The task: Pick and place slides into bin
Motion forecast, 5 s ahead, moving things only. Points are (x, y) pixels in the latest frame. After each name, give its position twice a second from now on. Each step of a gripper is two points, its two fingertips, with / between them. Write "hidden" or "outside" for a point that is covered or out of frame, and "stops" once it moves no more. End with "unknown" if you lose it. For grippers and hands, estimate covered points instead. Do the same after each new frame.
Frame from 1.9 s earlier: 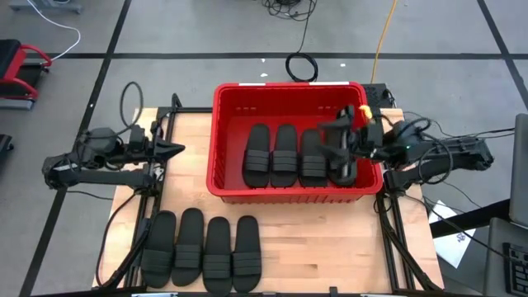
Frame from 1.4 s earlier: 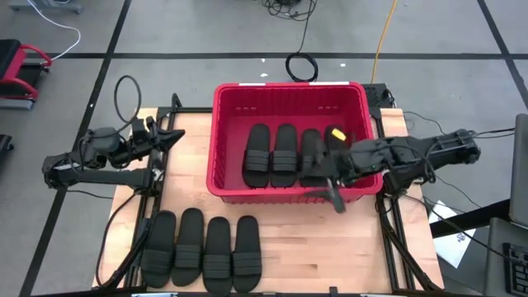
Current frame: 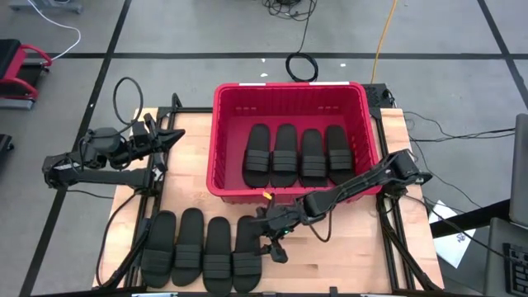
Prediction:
black slide sandal: (247, 254) (247, 254) (247, 254) (247, 254) (247, 254) (247, 254) (248, 255) (250, 258) (253, 259) (260, 257) (288, 239)
robot's right gripper: (254, 254)/(251, 241) (254, 252)/(251, 237) (252, 264)/(249, 250) (248, 263)/(248, 248) (248, 262)/(246, 248) (249, 263)/(247, 249) (254, 272)/(251, 258) (251, 270)/(249, 255) (254, 273)/(252, 263) (256, 276)/(256, 276) (262, 276)/(262, 275)

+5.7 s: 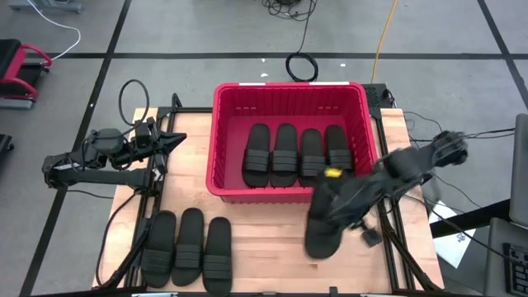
black slide sandal: (327, 214) (330, 177) (333, 141) (335, 143) (340, 142) (333, 142) (331, 143) (332, 145) (333, 154) stops
robot's left gripper: (188, 135)/(188, 136) (188, 135)/(188, 135) (186, 130)/(186, 131) (184, 127)/(185, 127) (178, 118)/(179, 119) stops
robot's right gripper: (333, 233)/(333, 233) (347, 158)/(347, 158) (337, 151)/(337, 151) (337, 155)/(337, 155) (343, 158)/(343, 158) (335, 156)/(335, 156) (336, 153)/(336, 152) (334, 154)/(334, 154) (340, 167)/(340, 167) (340, 162)/(339, 159) (338, 156)/(337, 150)

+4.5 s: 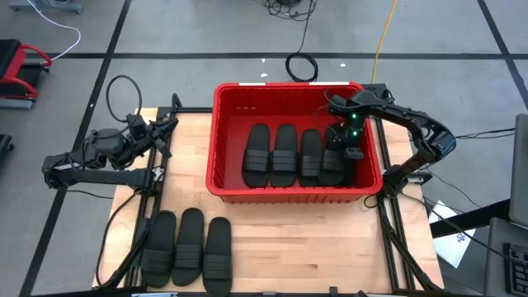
robot's left gripper: (179, 120)/(180, 120) (179, 120)/(180, 120) (188, 121)/(189, 122) (242, 105)/(242, 106) (310, 98)/(310, 99) (324, 126)/(324, 126) (312, 121)/(312, 121) (304, 100)/(304, 101) (300, 94)/(300, 94) stops
robot's right gripper: (340, 162)/(339, 159) (338, 156)/(337, 150) (322, 127)/(322, 124) (336, 105)/(336, 105) (347, 113)/(347, 113) (342, 107)/(342, 107) (339, 138)/(339, 138) (337, 153)/(336, 144) (337, 158)/(336, 150) (337, 161)/(338, 154) (339, 162)/(339, 160)

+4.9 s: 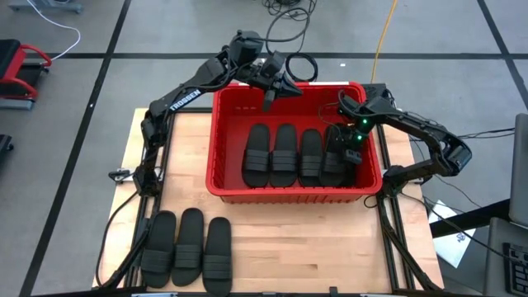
black slide sandal: (335, 154) (342, 149) (343, 154) (346, 157) stops
robot's left gripper: (300, 93)/(300, 94) (300, 93)/(300, 94) (300, 94)/(300, 94) (299, 95)/(299, 96) (299, 95)/(299, 96) (294, 82)/(294, 83) (269, 84)/(269, 85) (267, 121)/(267, 122) (261, 124)/(261, 124) (250, 104)/(250, 105) (250, 105)/(250, 105)
robot's right gripper: (339, 163)/(339, 159) (345, 158)/(345, 157) (347, 162)/(347, 162) (352, 167)/(352, 166) (355, 167)/(355, 163) (338, 143)/(338, 138) (358, 123)/(358, 122) (347, 137)/(347, 137) (368, 102)/(368, 102) (379, 115)/(379, 115) (371, 127)/(371, 127)

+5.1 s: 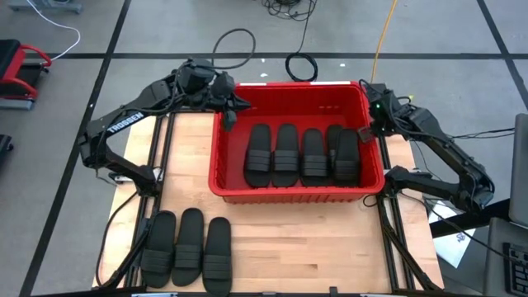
red plastic bin: (296, 142) (285, 143) (280, 144) (280, 144) (280, 144) (280, 144) (280, 144) (280, 144) (277, 143) (271, 142) (271, 141)
black slide sandal: (347, 158) (337, 158) (334, 159) (334, 159) (334, 159) (334, 159) (334, 159) (334, 159) (331, 160) (325, 159) (324, 158)
black slide sandal: (259, 156) (249, 157) (246, 157) (246, 157) (246, 157) (246, 157) (246, 157) (246, 157) (243, 155) (239, 153) (238, 153)
black slide sandal: (286, 156) (276, 157) (274, 158) (274, 158) (274, 158) (274, 158) (274, 158) (274, 158) (271, 157) (266, 155) (266, 153)
black slide sandal: (314, 158) (304, 158) (302, 159) (302, 159) (302, 159) (302, 159) (302, 159) (302, 159) (299, 159) (294, 158) (293, 157)
black slide sandal: (340, 154) (330, 155) (328, 156) (328, 156) (328, 156) (328, 156) (328, 156) (328, 156) (326, 156) (321, 155) (320, 154)
robot's left gripper: (250, 105)/(250, 105) (247, 109)/(247, 110) (245, 110)/(245, 111) (238, 121)/(238, 122) (237, 107)/(237, 108) (237, 154)/(237, 154) (205, 212)/(205, 213) (211, 219)/(211, 220) (218, 216)/(217, 216) (221, 205)/(221, 205) (230, 194)/(229, 195)
robot's right gripper: (369, 129)/(369, 129) (360, 129)/(360, 129) (356, 132)/(356, 132) (362, 114)/(362, 114) (350, 111)/(350, 111) (344, 138)/(344, 138) (360, 179)/(360, 179) (373, 197)/(373, 197) (373, 217)/(373, 217) (358, 214)/(358, 214) (351, 205)/(351, 205)

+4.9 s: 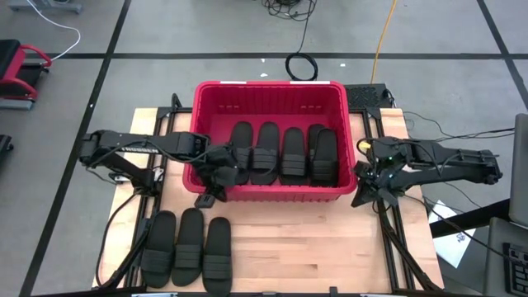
robot's left gripper: (228, 195)/(228, 195) (228, 142)/(228, 143) (186, 112)/(187, 112) (180, 119)/(181, 120) (185, 131)/(186, 132) (192, 133)/(193, 133) (186, 120)/(187, 120) (181, 114)/(182, 114) (183, 159)/(182, 160) (208, 193)/(204, 202) (213, 236)/(210, 247)
robot's right gripper: (350, 206)/(350, 206) (347, 168)/(347, 168) (362, 128)/(362, 128) (369, 126)/(369, 126) (369, 127)/(369, 127) (369, 127)/(369, 127) (367, 127)/(367, 127) (362, 122)/(362, 122) (364, 113)/(364, 113) (364, 110)/(364, 110) (362, 116)/(362, 116)

